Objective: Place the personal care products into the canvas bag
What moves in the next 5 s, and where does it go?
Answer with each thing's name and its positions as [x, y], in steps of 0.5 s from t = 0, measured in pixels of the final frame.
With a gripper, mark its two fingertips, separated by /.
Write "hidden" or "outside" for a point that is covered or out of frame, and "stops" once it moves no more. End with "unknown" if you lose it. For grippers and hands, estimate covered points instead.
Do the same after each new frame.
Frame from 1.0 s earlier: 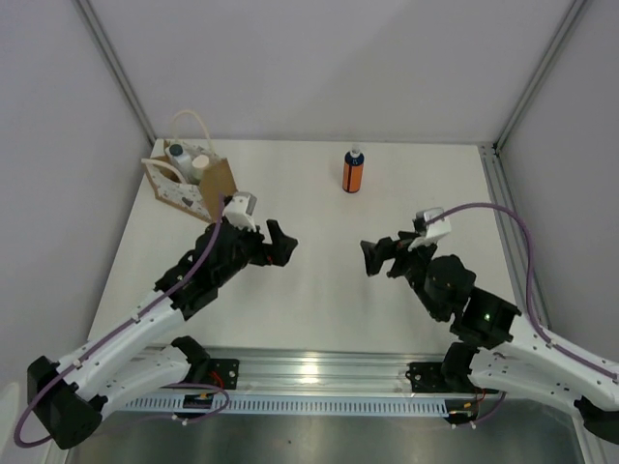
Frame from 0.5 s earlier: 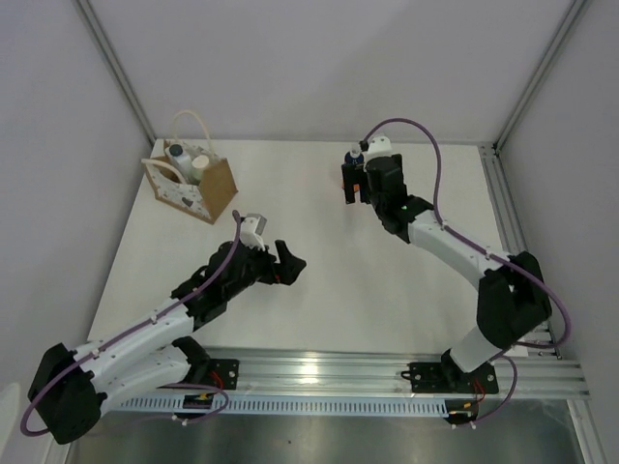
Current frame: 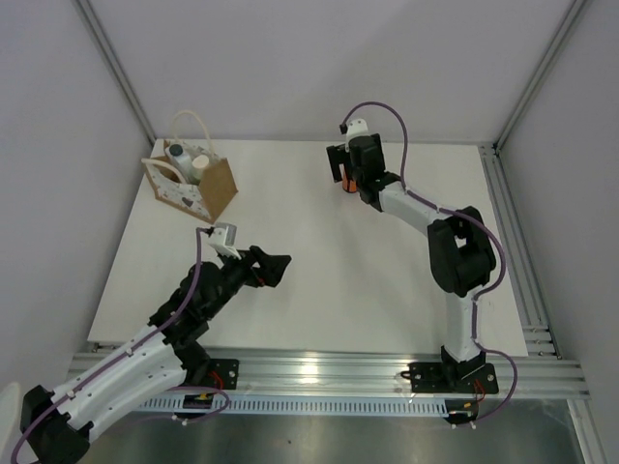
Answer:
orange and navy bottle: [353, 171] [353, 171] [337, 194] [293, 233] [283, 242] [283, 242] [283, 242] [283, 242] [283, 242] [283, 240] [278, 218]
robot's left gripper: [263, 252]/[289, 256] [262, 251]/[288, 254] [255, 250]/[283, 251] [238, 246]/[268, 244] [243, 245]/[272, 245] [260, 246]/[289, 253] [267, 239]/[296, 246] [273, 227]/[300, 233] [272, 231]/[296, 236] [275, 226]/[295, 229] [270, 205]/[289, 206]
robot's right gripper: [341, 165]/[370, 157] [346, 165]/[367, 158] [320, 194]/[336, 185] [272, 241]/[288, 226] [275, 244]/[296, 219] [319, 243]/[345, 215] [349, 262]/[376, 239] [363, 263]/[390, 240] stops

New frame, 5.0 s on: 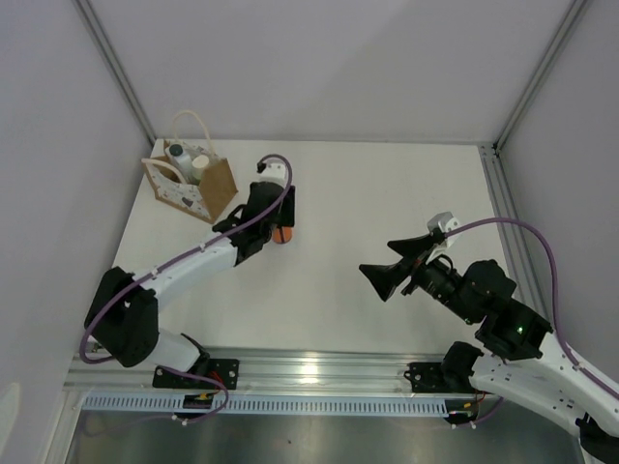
orange and navy bottle: [280, 221] [227, 128] hidden hidden hidden hidden hidden hidden [168, 177] stops
robot's left gripper: [270, 204]/[289, 206] [187, 98]/[211, 92] [154, 97]/[176, 91] [131, 121]/[151, 114] [137, 127]/[157, 121] [141, 138]/[160, 132] [148, 154]/[166, 148] [147, 155]/[166, 147] [144, 154]/[169, 142] [168, 121]/[203, 110] [277, 211]/[306, 218]
robot's right gripper: [361, 264]/[388, 242] [364, 265]/[391, 243] [356, 268]/[383, 246] [356, 269]/[382, 247] [354, 270]/[381, 247] [354, 271]/[380, 248] [354, 271]/[379, 248] [354, 272]/[379, 249] [354, 272]/[379, 249] [348, 271]/[374, 249] [351, 254]/[383, 242]

